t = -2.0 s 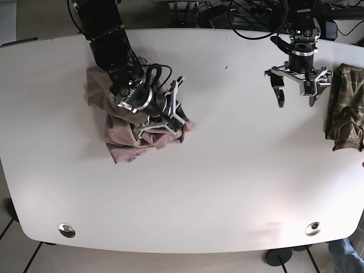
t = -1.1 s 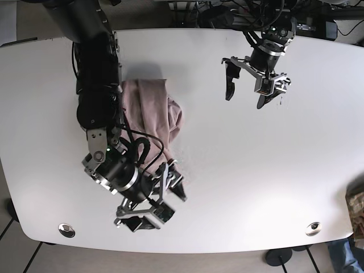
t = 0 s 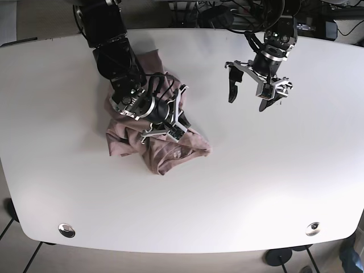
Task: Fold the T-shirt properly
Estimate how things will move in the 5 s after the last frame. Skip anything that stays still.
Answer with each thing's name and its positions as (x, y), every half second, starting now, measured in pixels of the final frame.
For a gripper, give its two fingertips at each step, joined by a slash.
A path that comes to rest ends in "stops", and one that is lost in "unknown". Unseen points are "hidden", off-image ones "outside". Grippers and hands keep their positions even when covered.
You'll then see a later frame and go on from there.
dusty pink T-shirt: (152, 118) (155, 116) (155, 116) (168, 128) (182, 139) (206, 210) (199, 204) (197, 206) (197, 210) (223, 231) (222, 184)
robot's left gripper: (262, 106)/(235, 98) (264, 105)/(237, 97) (264, 104)/(238, 96) (264, 106)/(238, 97) (263, 107)/(236, 99) (286, 122)/(258, 116) (267, 146)/(242, 136) (248, 155)/(227, 144) (258, 161)/(257, 161) (337, 232)/(337, 232) (332, 184)/(331, 184)
robot's right gripper: (183, 129)/(181, 131) (217, 117)/(199, 141) (208, 133)/(193, 150) (202, 136)/(200, 138) (209, 210)/(208, 213) outside outside outside outside outside (121, 234)/(118, 235)

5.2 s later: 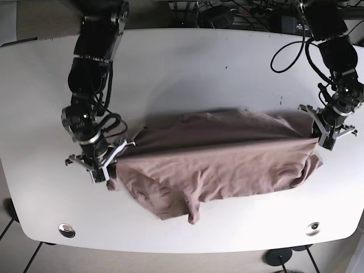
dusty pink T-shirt: (213, 159) (198, 128) (193, 116) (193, 115) (194, 115) (195, 115) (195, 115) (198, 116) (208, 144) (208, 201) (185, 189)
robot's left gripper: (318, 147)/(318, 146) (304, 91)/(304, 91) (318, 94)/(301, 87) (329, 114)/(314, 109) (343, 129)/(322, 128) (316, 132)/(297, 136) (314, 142)/(302, 146) (324, 152)/(323, 153) (345, 239)/(345, 239) outside (343, 137)/(343, 137)
robot's right gripper: (112, 181)/(109, 181) (96, 113)/(94, 113) (107, 101)/(77, 101) (90, 132)/(64, 129) (110, 123)/(94, 123) (103, 123)/(102, 123) (106, 125)/(105, 125) (103, 133)/(102, 133) (78, 231)/(76, 231) outside (104, 126)/(103, 126)

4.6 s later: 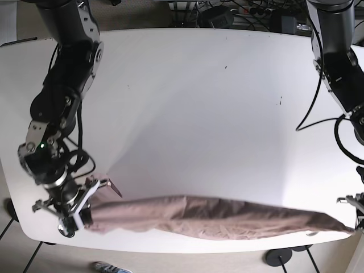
dusty pink T-shirt: (208, 216) (176, 180) (176, 180) (176, 180) (177, 179) (207, 155) (206, 149) (204, 146) (207, 141) (221, 121) (220, 104)
robot's left gripper: (362, 233)/(362, 233) (338, 132)/(338, 132) (310, 172)/(293, 174) (302, 173)/(286, 179) (291, 176)/(290, 176) (322, 120)/(320, 120) (338, 94)/(326, 94) (330, 113)/(315, 119) (313, 122)/(312, 122) (327, 68)/(326, 68) (327, 56)/(323, 56)
robot's right gripper: (87, 222)/(85, 222) (106, 112)/(105, 113) (109, 114)/(108, 114) (109, 115)/(108, 115) (109, 115)/(108, 115) (103, 103)/(102, 103) (106, 80)/(105, 80) (108, 88)/(107, 89) (108, 89)/(107, 89) (105, 86)/(103, 86) (102, 64)/(98, 65)

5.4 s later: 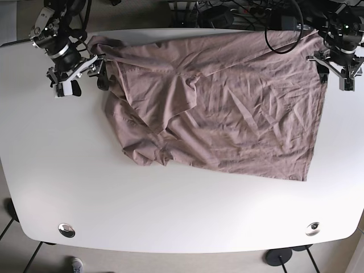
dusty pink T-shirt: (218, 102) (218, 102) (209, 105) (208, 107) (207, 109) (208, 109) (208, 109) (208, 108) (208, 174) (198, 221) (192, 181)
robot's left gripper: (341, 86)/(324, 85) (329, 97)/(312, 94) (329, 106)/(311, 103) (324, 107)/(307, 104) (321, 103)/(304, 100) (318, 141)/(297, 144) (305, 153)/(290, 156) (298, 147)/(297, 147) (309, 219)/(308, 219) outside (328, 202)/(328, 202)
robot's right gripper: (104, 90)/(79, 94) (119, 107)/(97, 109) (99, 142)/(98, 143) (100, 161)/(79, 165) (107, 129)/(88, 129) (102, 131)/(101, 131) (103, 131)/(101, 131) (103, 131)/(102, 131) (71, 202)/(69, 202) outside (76, 179)/(75, 180)

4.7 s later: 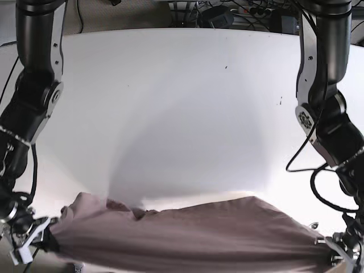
dusty pink T-shirt: (193, 237) (192, 157) (195, 121) (196, 108) (196, 103) (195, 102) (202, 100) (208, 100) stops
robot's left gripper: outside (324, 151)/(323, 151) (328, 101)/(328, 101) (348, 89)/(329, 86) (335, 81)/(325, 79) (331, 71)/(326, 70) (345, 70)/(339, 69) (340, 93)/(334, 91) (337, 92)/(331, 90) (336, 90)/(330, 88) (334, 90)/(328, 88)
robot's right gripper: (54, 258)/(52, 258) (83, 132)/(81, 132) (97, 73)/(95, 74) (90, 50)/(64, 60) (98, 45)/(91, 48) (78, 59)/(71, 61) (72, 65)/(65, 68) (129, 94)/(108, 106) (163, 102)/(146, 114) (156, 105)/(138, 116) (155, 106)/(150, 110)

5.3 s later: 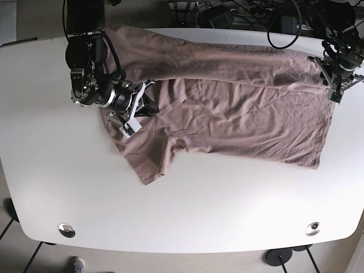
dusty pink T-shirt: (209, 100) (209, 100) (209, 100) (206, 100) (194, 103) (191, 101) (191, 101) (191, 101) (191, 102) (190, 104) (190, 96)
robot's left gripper: (334, 90)/(328, 88) (334, 90)/(328, 88) (332, 84)/(327, 82) (340, 85)/(335, 84) (333, 83)/(327, 81) (324, 103)/(312, 100) (317, 129)/(305, 126) (327, 141)/(306, 145) (310, 151)/(297, 154) (311, 170)/(311, 170) (305, 134)/(304, 134)
robot's right gripper: (154, 114)/(153, 115) (151, 137)/(150, 138) (132, 94)/(109, 104) (115, 48)/(112, 49) (83, 70)/(81, 71) (92, 110)/(71, 119) (104, 153)/(85, 155) (109, 151)/(107, 151) (110, 151)/(108, 151) (99, 164)/(97, 164) (86, 124)/(84, 124)

